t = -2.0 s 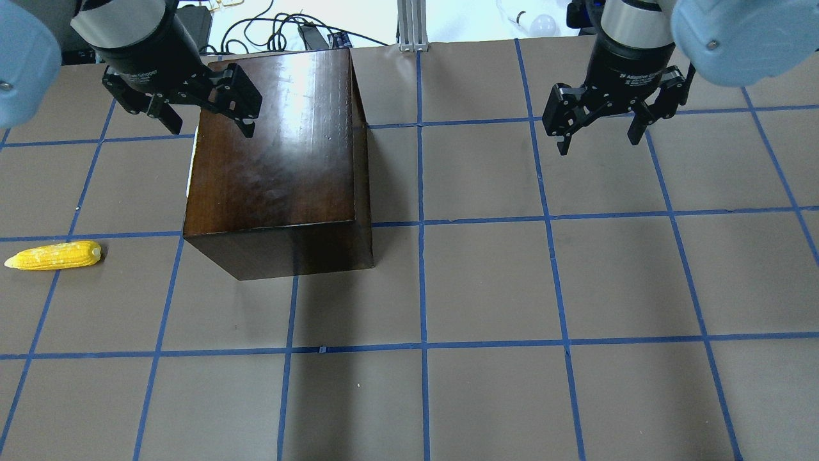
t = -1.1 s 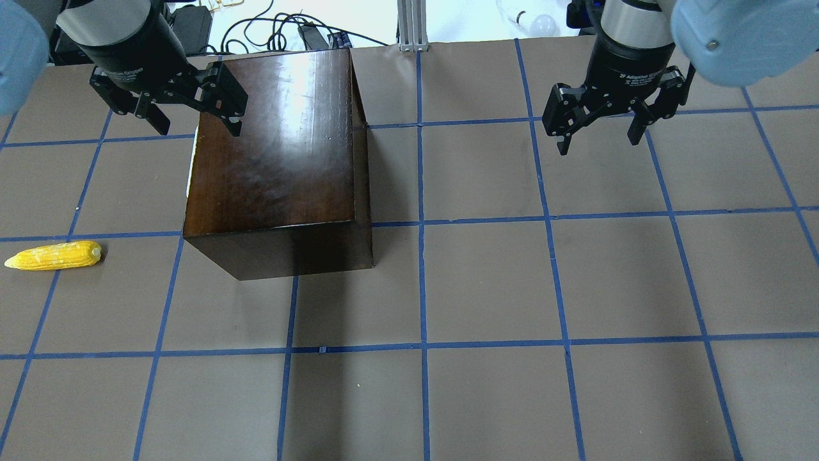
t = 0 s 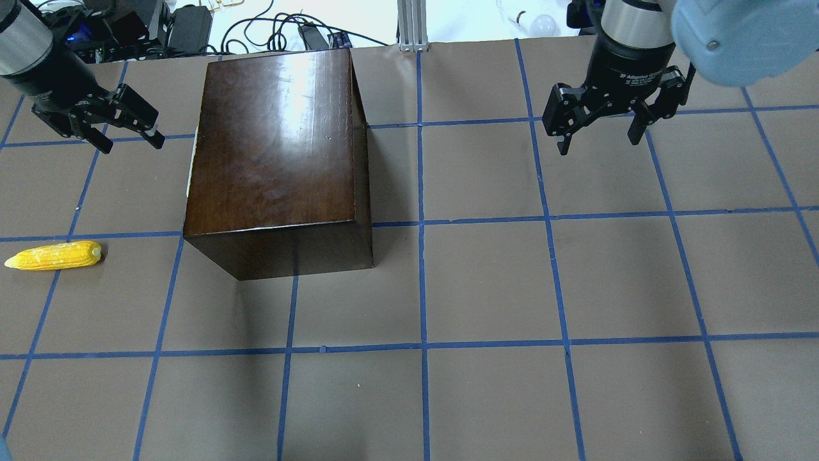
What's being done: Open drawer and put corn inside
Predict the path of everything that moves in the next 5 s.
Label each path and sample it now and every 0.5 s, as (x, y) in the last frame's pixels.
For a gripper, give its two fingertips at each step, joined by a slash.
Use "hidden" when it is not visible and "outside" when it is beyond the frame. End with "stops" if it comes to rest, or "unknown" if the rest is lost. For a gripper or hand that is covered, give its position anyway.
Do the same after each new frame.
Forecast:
robot's left gripper: (114, 150)/(161, 145) (129, 162)/(168, 155) (145, 167)/(182, 157) (154, 171)/(189, 157) (161, 173)/(195, 158) (167, 175)/(200, 160) (173, 179)/(205, 164) (175, 181)/(207, 168) (174, 182)/(206, 170) (172, 179)/(204, 167) (162, 180)/(194, 168)

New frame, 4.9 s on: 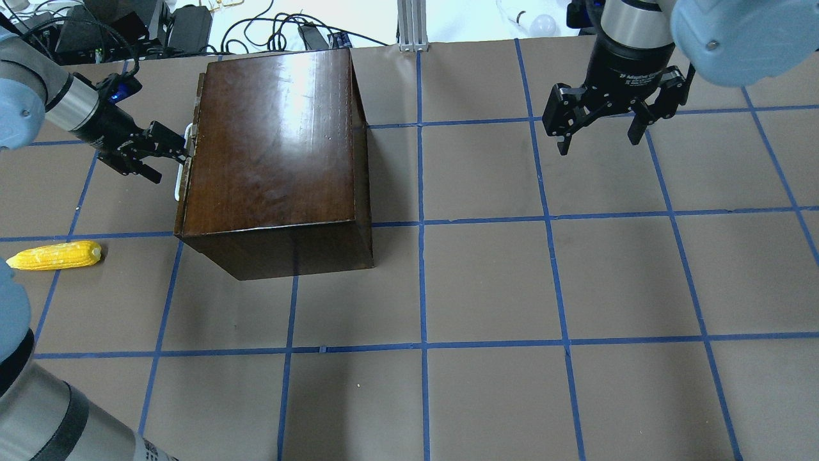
wooden drawer with white handle: (239, 164) (228, 165) (217, 166) (206, 168) (195, 169) (184, 170) stops
robot's left gripper: (164, 180)/(196, 168) (152, 181)/(186, 171) (140, 183)/(174, 172) (128, 184)/(163, 172) (113, 187)/(148, 175) (102, 189)/(136, 176) (81, 178)/(118, 166) (23, 186)/(62, 192) outside/(12, 246) (13, 237)/(15, 274) (47, 234)/(39, 274)

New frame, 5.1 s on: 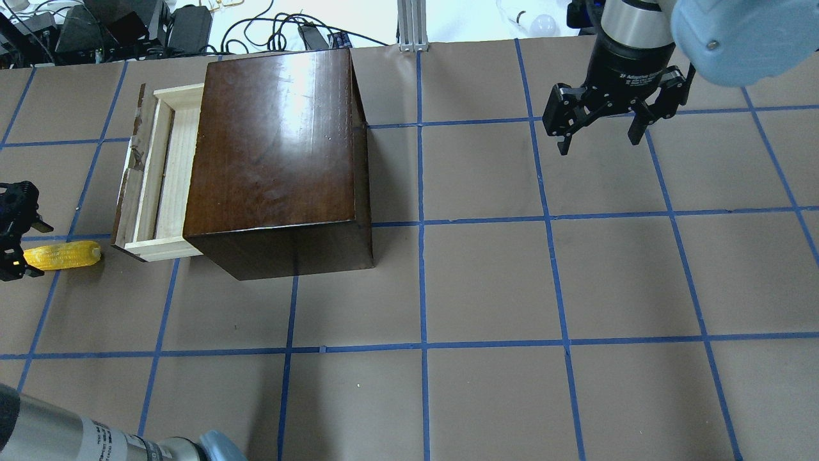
yellow corn cob: (55, 256) (55, 256) (55, 256) (55, 254) (46, 245) (25, 233) (35, 204) (74, 170) (116, 148) (113, 140) (128, 155)
robot's left gripper: (50, 234)/(41, 274) (65, 237)/(56, 277) (72, 239)/(62, 277) (76, 249)/(72, 267) (69, 246)/(67, 259) (45, 234)/(42, 247) (50, 206)/(46, 220) (97, 170)/(95, 185) (138, 149)/(139, 163) (128, 135)/(138, 146) (136, 150)/(151, 152)

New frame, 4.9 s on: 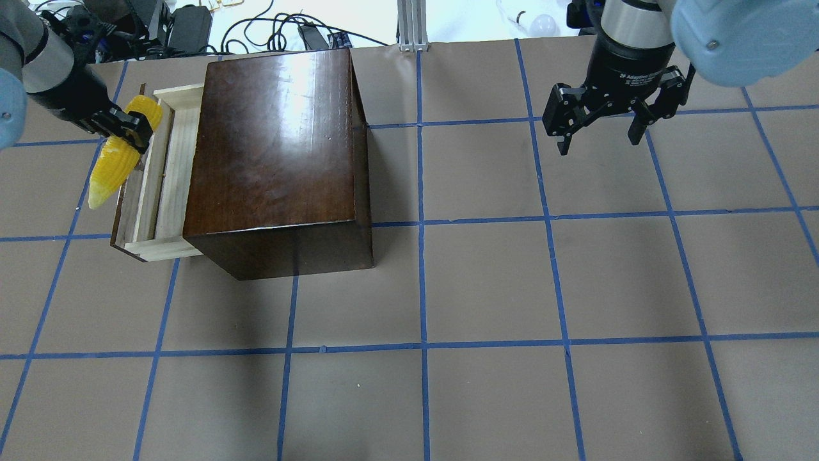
yellow corn cob: (124, 151) (142, 171) (136, 172) (130, 146) (135, 146) (174, 169) hidden hidden (201, 172) stops
robot's left gripper: (133, 147)/(148, 150) (152, 170)/(167, 168) (143, 169)/(158, 167) (137, 139)/(152, 137) (140, 140)/(156, 138) (119, 138)/(166, 132) (111, 134)/(162, 128) (130, 123)/(185, 121) (191, 132)/(251, 134) (195, 154)/(259, 157) (186, 154)/(250, 156)

